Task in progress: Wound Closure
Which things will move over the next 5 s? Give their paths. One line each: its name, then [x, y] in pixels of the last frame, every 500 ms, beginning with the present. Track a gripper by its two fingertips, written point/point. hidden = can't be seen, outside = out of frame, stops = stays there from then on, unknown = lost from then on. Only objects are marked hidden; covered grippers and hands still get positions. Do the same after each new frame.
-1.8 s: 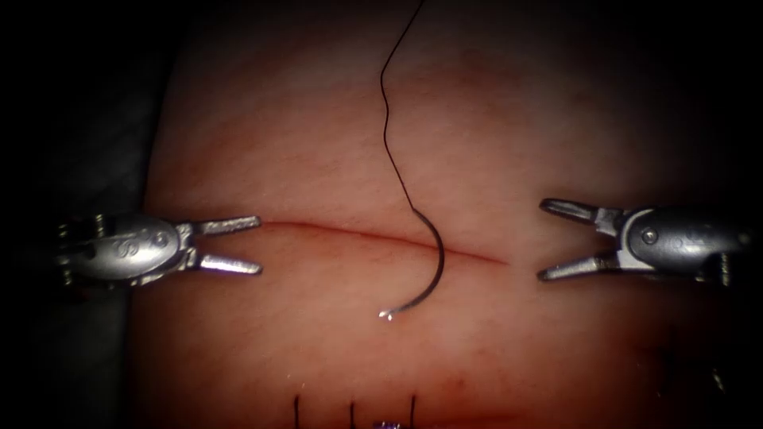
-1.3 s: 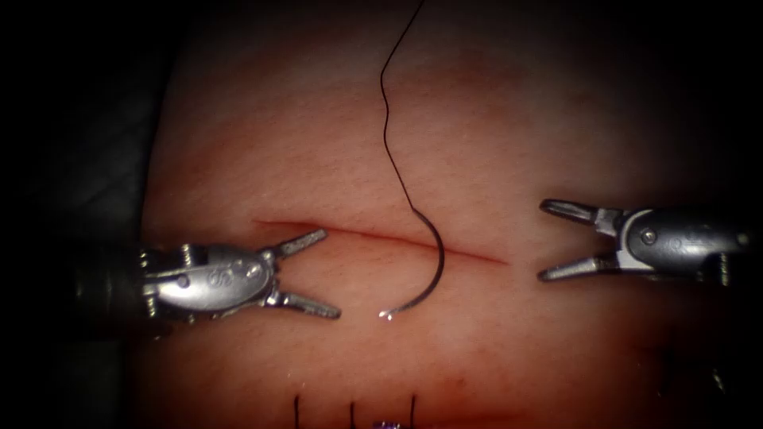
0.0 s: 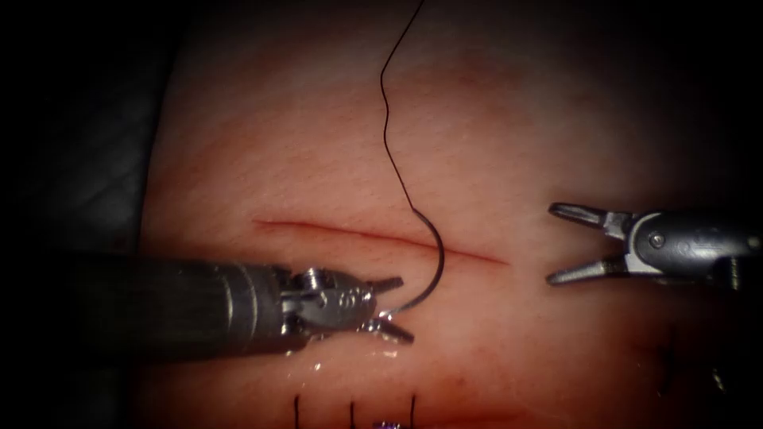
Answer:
curved suture needle: [427, 266] [428, 269] [430, 272] [424, 257] [414, 222] [400, 196] [398, 190] [396, 192] [396, 197] [403, 202] [408, 199]
black suture thread: [387, 104] [393, 105] [398, 106] [411, 95] [399, 72] [378, 58] [375, 55] [368, 56] [364, 58] [377, 61] [390, 59]
left gripper: [402, 281]/[412, 340] [401, 293]/[407, 329] [401, 305]/[402, 318] [391, 296]/[390, 305] [380, 262]/[383, 274] [366, 238]/[371, 251] [362, 232]/[369, 246] [365, 235]/[373, 249] [368, 240]/[376, 254] [364, 238]/[381, 264] [338, 206]/[390, 290]
right gripper: [551, 209]/[547, 280] [551, 209]/[547, 281] [551, 210]/[547, 281] [534, 203]/[524, 276] [515, 189]/[500, 258] [495, 165]/[473, 222] [475, 186]/[448, 235] [440, 179]/[407, 223] [408, 160]/[369, 200] [407, 139]/[368, 174] [407, 135]/[383, 157]

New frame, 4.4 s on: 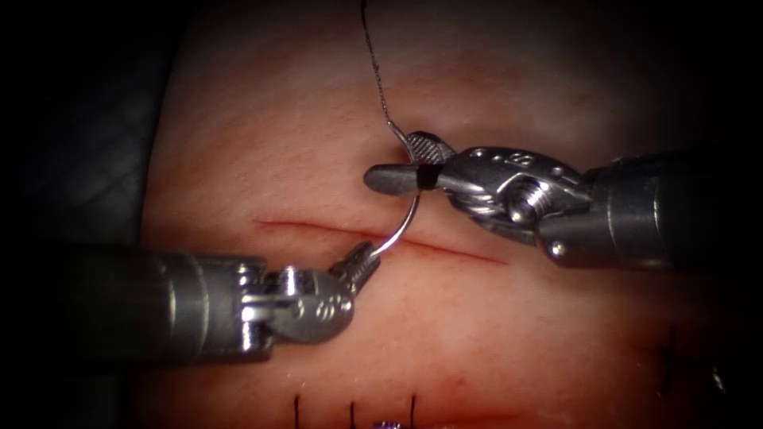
curved suture needle: [402, 203] [407, 200] [415, 201] [421, 209] [416, 214] [412, 224] [410, 225] [400, 228] [390, 231] stops
black suture thread: [374, 61] [388, 59] [393, 61] [381, 68] [369, 73] [333, 87] [329, 88] [325, 95] [321, 101] [309, 99] [288, 104]
left gripper: [370, 244]/[379, 259] [343, 213]/[388, 285] [332, 197]/[396, 317] [368, 206]/[403, 320] [394, 197]/[412, 297] [416, 220]/[415, 301] [413, 213]/[418, 276] [412, 224]/[415, 263] [411, 235]/[412, 250] [413, 228]/[413, 240] [409, 226]/[410, 241]
right gripper: [407, 139]/[365, 178] [407, 135]/[380, 160] [408, 135]/[394, 150] [402, 141]/[392, 162] [391, 148]/[384, 172] [380, 163]/[375, 188] [380, 160]/[374, 191] [384, 150]/[374, 202] [389, 139]/[373, 213] [391, 138]/[365, 208] [383, 136]/[354, 206]

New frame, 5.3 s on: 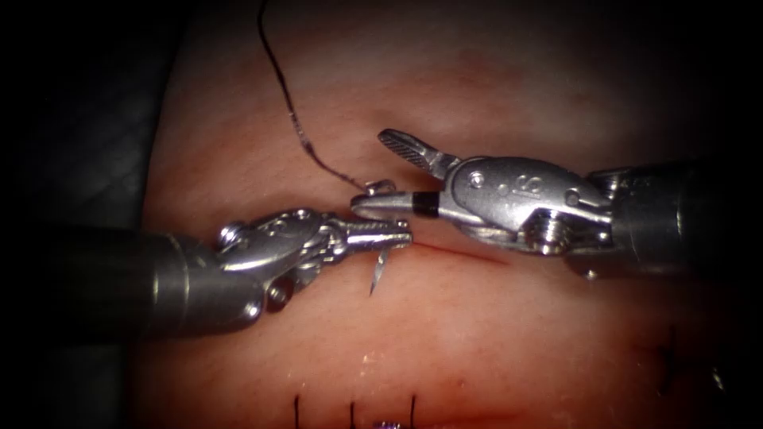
curved suture needle: [386, 230] [386, 228] [392, 214] [423, 198] [422, 203] [395, 202] [345, 182] [303, 168] [287, 164] [293, 164] [291, 174]
black suture thread: [288, 104] [296, 95] [336, 81] [442, 63] [425, 63] [345, 76] [237, 99] [191, 118] [170, 129] [166, 136] [161, 143]
left gripper: [410, 226]/[411, 241] [408, 224]/[409, 238] [356, 179]/[398, 276] [281, 195]/[299, 313] [283, 216]/[292, 296] [290, 234]/[296, 279] [301, 247]/[303, 259] [309, 253]/[314, 270] [311, 259]/[317, 279] [296, 260]/[302, 281] [293, 257]/[298, 279]
right gripper: [380, 135]/[352, 206] [364, 166]/[352, 188] [379, 156]/[365, 180] [409, 137]/[399, 156] [405, 143]/[397, 163] [375, 147]/[367, 167] [319, 131]/[314, 154] [274, 124]/[270, 145] [259, 124]/[256, 145] [265, 125]/[261, 147] [261, 138]/[258, 157]

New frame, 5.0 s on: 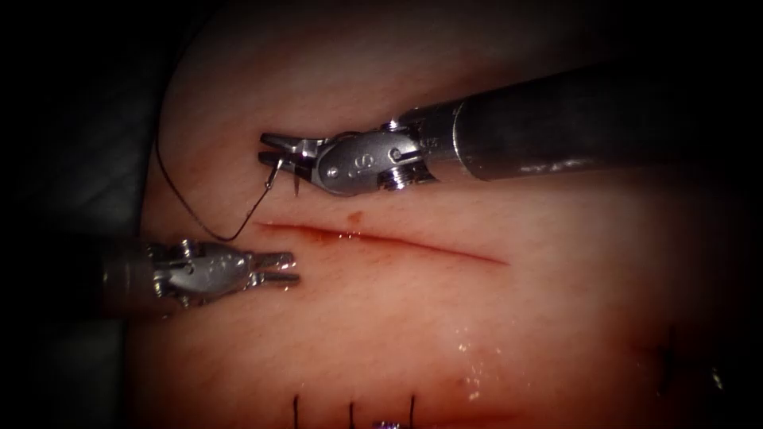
curved suture needle: [291, 174] [292, 200] [300, 215] [300, 219] [300, 222] [300, 226] [307, 235] [314, 226] [303, 205] [301, 197] [301, 192]
black suture thread: [161, 143] [164, 152] [196, 163] [193, 162] [190, 163] [187, 163] [199, 162] [203, 146] [180, 118] [177, 106] [191, 117]
left gripper: [293, 257]/[298, 279] [276, 258]/[282, 280] [268, 255]/[273, 278] [279, 252]/[285, 274] [278, 252]/[284, 275] [278, 252]/[284, 276] [279, 254]/[285, 277] [289, 255]/[295, 277] [297, 254]/[304, 276] stops
right gripper: [261, 138]/[258, 157] [262, 168]/[259, 185] [274, 185]/[270, 203] [273, 189]/[268, 207] [274, 193]/[269, 212] [274, 197]/[270, 216] [283, 212]/[280, 229] [289, 201]/[285, 219] [278, 178]/[273, 196] [278, 164]/[274, 183] [278, 160]/[274, 179]

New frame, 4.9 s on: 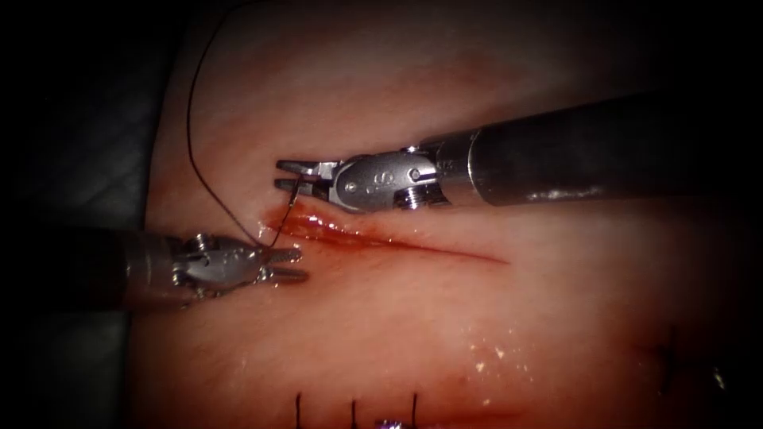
curved suture needle: [302, 194] [299, 183] [299, 176] [299, 175] [292, 194] [288, 207] [290, 203] [293, 202] [290, 229] [291, 237] [293, 238]
black suture thread: [190, 126] [199, 80] [233, 38] [251, 19] [243, 31] [196, 82] [192, 80] [223, 45] [232, 54] [238, 55] [238, 58]
left gripper: [299, 254]/[306, 276] [298, 255]/[305, 277] [295, 255]/[302, 278] [290, 256]/[297, 280] [283, 257]/[289, 281] [277, 255]/[283, 278] [275, 254]/[281, 278] [275, 254]/[281, 278] [275, 254]/[280, 279] [274, 236]/[275, 286] [296, 239]/[289, 291]
right gripper: [277, 164]/[274, 184] [282, 142]/[273, 159] [284, 130]/[273, 144] [281, 138]/[271, 147] [273, 167]/[262, 175] [268, 165]/[252, 190] [276, 147]/[254, 183] [274, 144]/[262, 159] [280, 175]/[269, 184] [324, 153]/[305, 179] [371, 148]/[353, 172]

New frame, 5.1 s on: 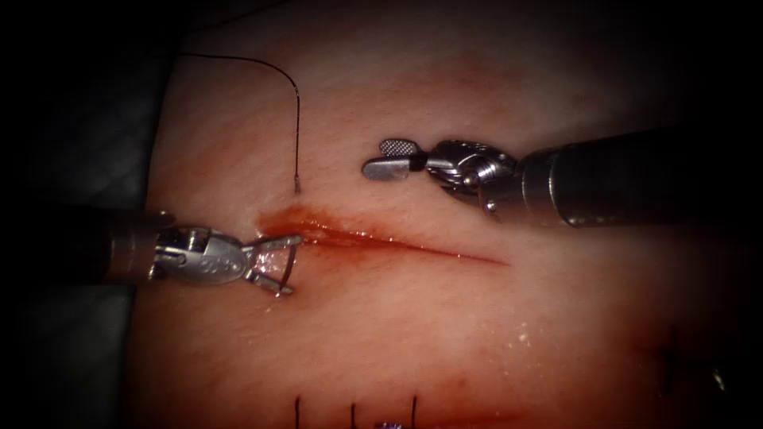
curved suture needle: [293, 238] [297, 231] [291, 242] [277, 267] [265, 283] [258, 214] [243, 147] [259, 150] [292, 195] [296, 203] [296, 203]
black suture thread: [238, 58] [244, 51] [215, 87] [194, 98] [196, 87] [256, 97] [282, 126] [287, 121] [294, 124] stops
left gripper: [300, 240]/[292, 292] [314, 259]/[311, 279] [300, 262]/[298, 282] [286, 271]/[282, 287] [271, 282]/[267, 299] [258, 239]/[256, 261] [250, 185]/[250, 209] [269, 195]/[269, 216] [302, 244]/[302, 262] [306, 253]/[306, 271] [306, 254]/[306, 272]
right gripper: [380, 147]/[362, 170] [371, 151]/[353, 174] [368, 153]/[352, 180] [365, 159]/[348, 185] [362, 164]/[346, 188] [358, 174]/[347, 191] [357, 181]/[348, 194] [354, 181]/[344, 196] [344, 177]/[328, 200] [325, 182]/[312, 203] [302, 185]/[292, 206]

